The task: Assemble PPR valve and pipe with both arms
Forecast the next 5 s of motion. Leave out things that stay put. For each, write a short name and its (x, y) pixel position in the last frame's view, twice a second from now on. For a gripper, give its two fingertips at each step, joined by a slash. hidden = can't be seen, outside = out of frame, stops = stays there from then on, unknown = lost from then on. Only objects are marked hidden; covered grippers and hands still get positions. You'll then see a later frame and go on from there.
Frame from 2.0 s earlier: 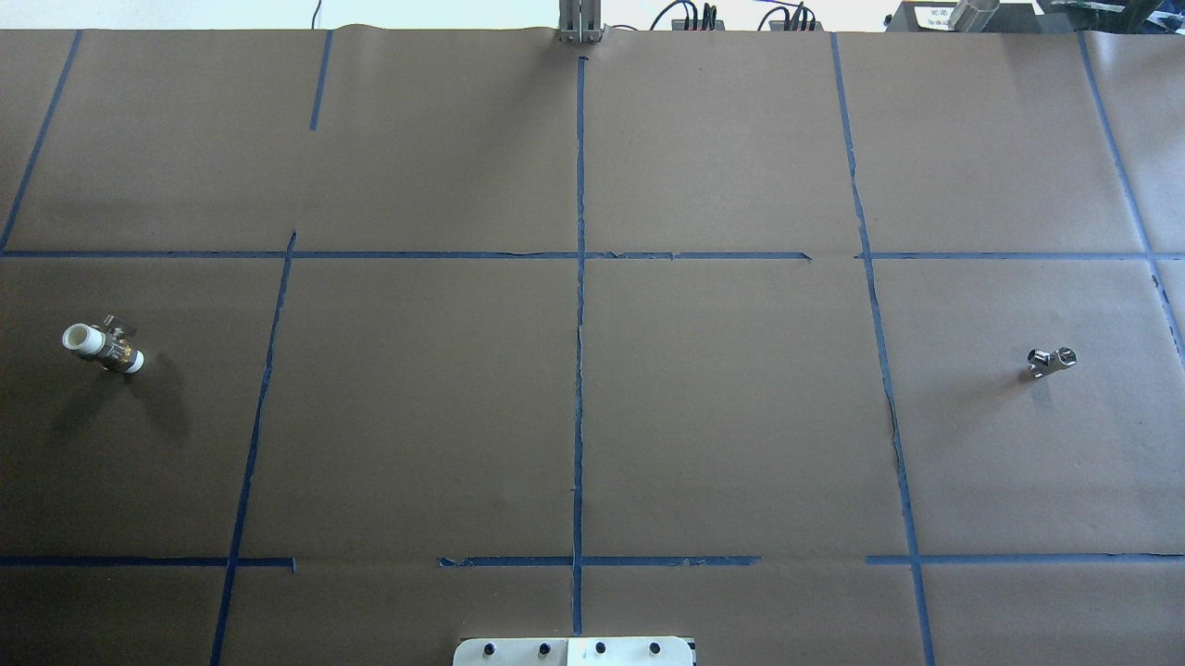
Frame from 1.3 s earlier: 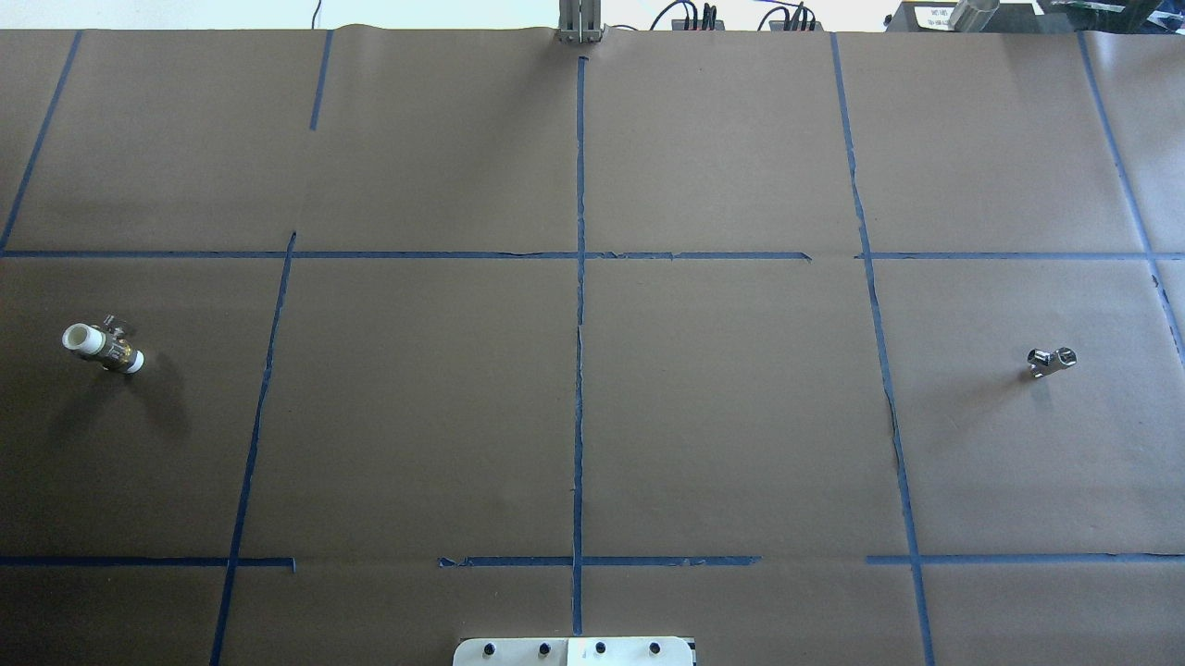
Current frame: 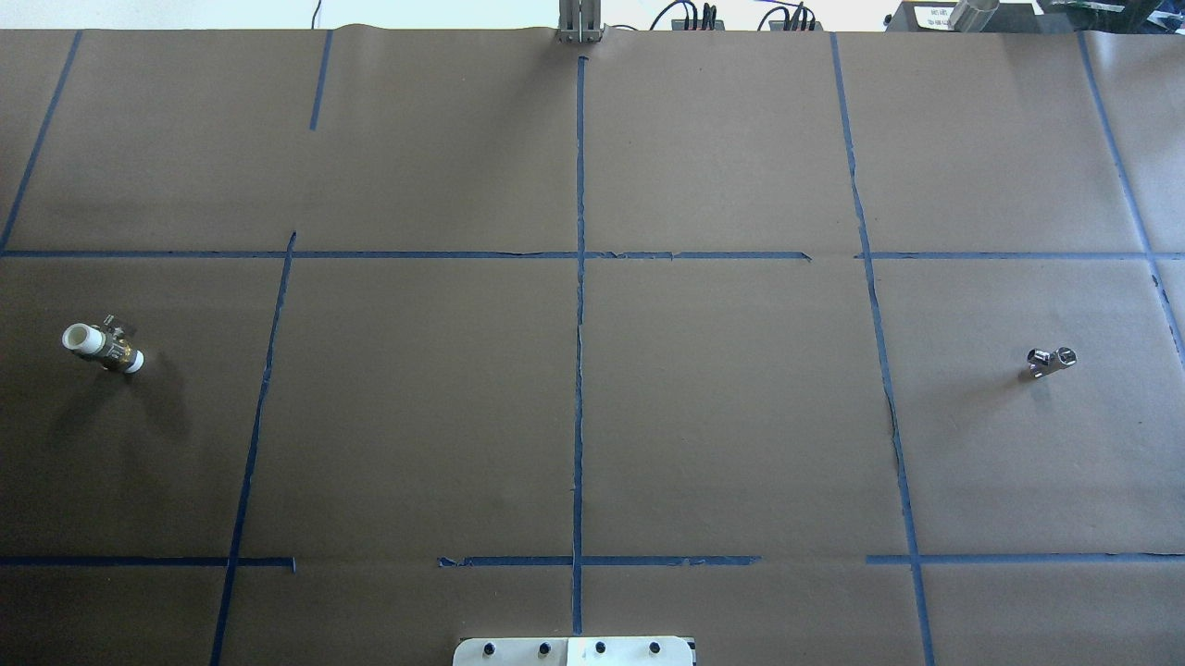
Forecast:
white PPR valve: (104, 348) (104, 348) (104, 348) (104, 348) (109, 344) (156, 311) (220, 276) (407, 300) (531, 323) (581, 361) (581, 363)
robot's left gripper: outside (28, 292)/(99, 298) (52, 325)/(122, 332) (62, 341)/(126, 348) (87, 342)/(122, 346) (133, 306)/(168, 311) (249, 270)/(286, 275) (430, 295)/(467, 299) (545, 321)/(581, 326) (562, 355)/(597, 361) (557, 359)/(595, 366)

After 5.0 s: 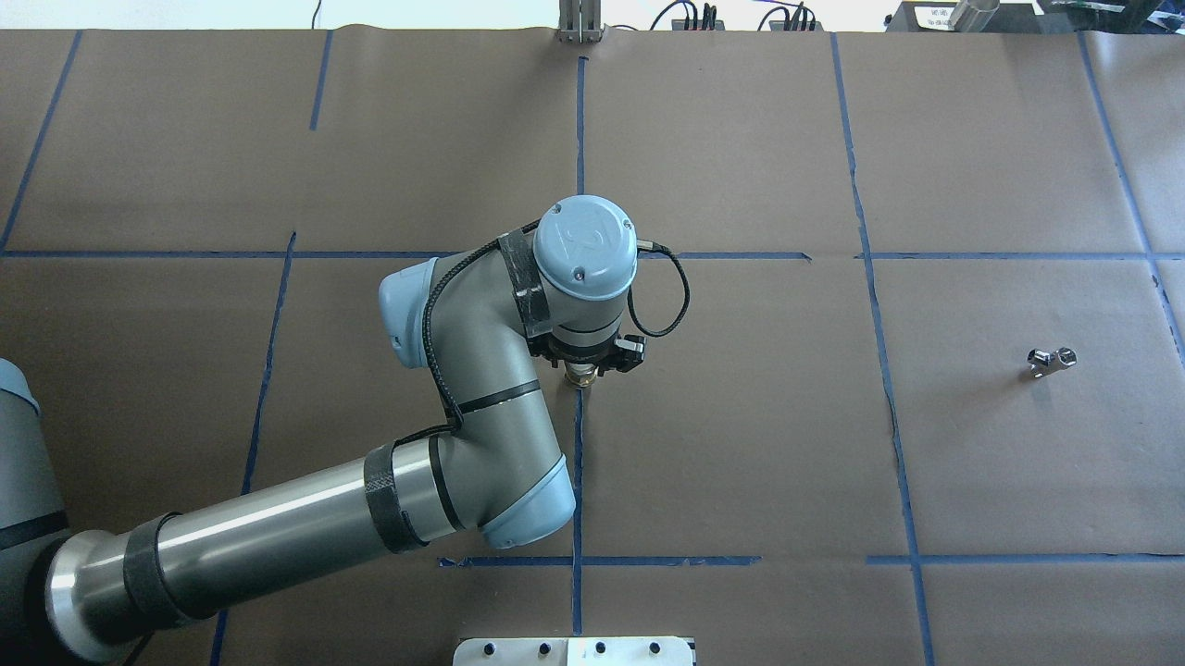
robot's left gripper: (557, 359)/(595, 366) (535, 337)/(605, 349) (473, 280)/(548, 290) (260, 218)/(328, 244) outside/(42, 195) outside outside stops
robot's right gripper: outside outside outside outside outside outside (1183, 271)/outside (1095, 309)/(1157, 292) (1056, 341)/(1115, 317) (1036, 363)/(1092, 337) (1032, 370)/(1065, 354)

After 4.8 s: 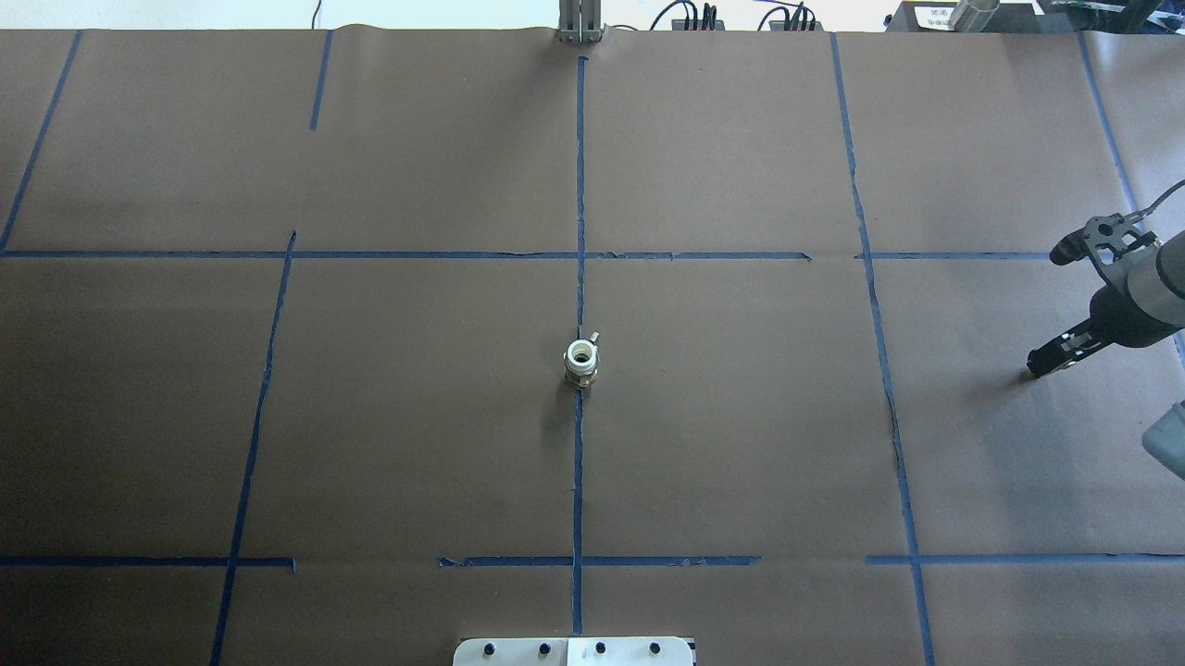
chrome pipe fitting: (1050, 361) (1050, 361) (1046, 355) (1005, 315) (885, 263) (767, 246) (676, 272) (578, 302) (579, 329) (581, 340) (581, 340)
robot's right gripper: (1030, 370)/(1076, 348) (1037, 368)/(1056, 358) (1037, 366)/(1054, 357) (1009, 330)/(1027, 321) (880, 261)/(897, 250) (762, 251)/(779, 237) (670, 276)/(691, 264) (572, 305)/(594, 293) (554, 338)/(577, 326) (563, 344)/(585, 332) (566, 346)/(588, 334)

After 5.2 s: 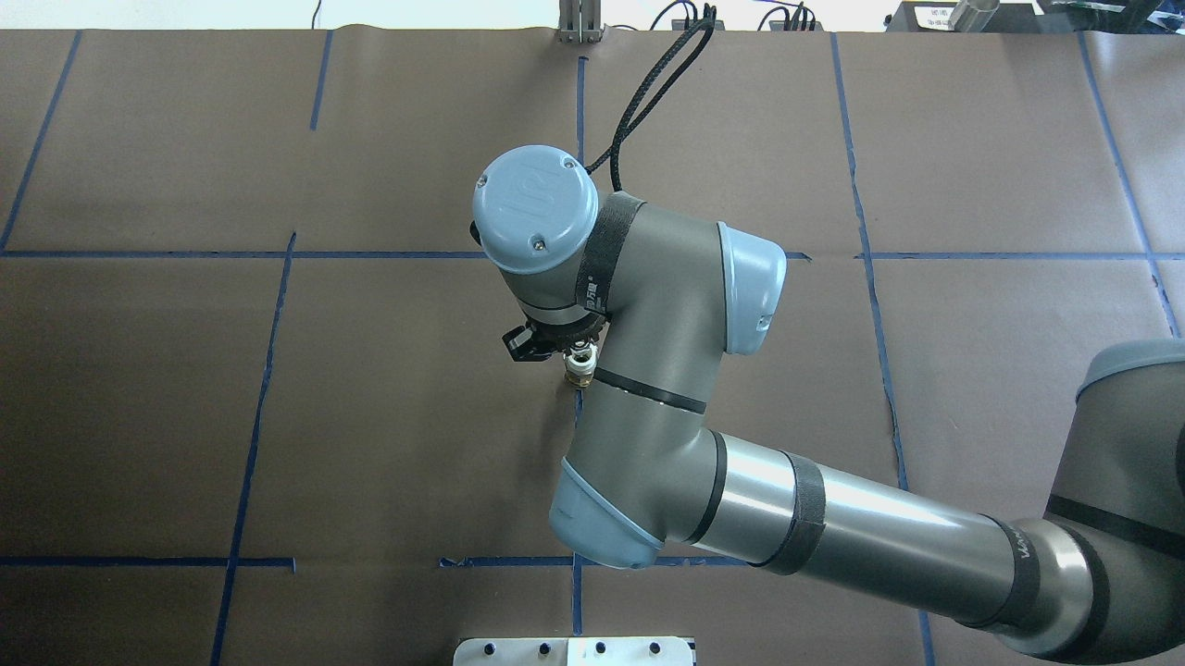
robot's right gripper: (567, 347)/(589, 335) (567, 353)/(589, 340) (568, 362)/(589, 349) (570, 363)/(592, 350) (565, 366)/(594, 349) (544, 373)/(610, 334) (598, 294)/(667, 259) (784, 183)/(847, 149) (1037, 157)/(1090, 124) outside outside

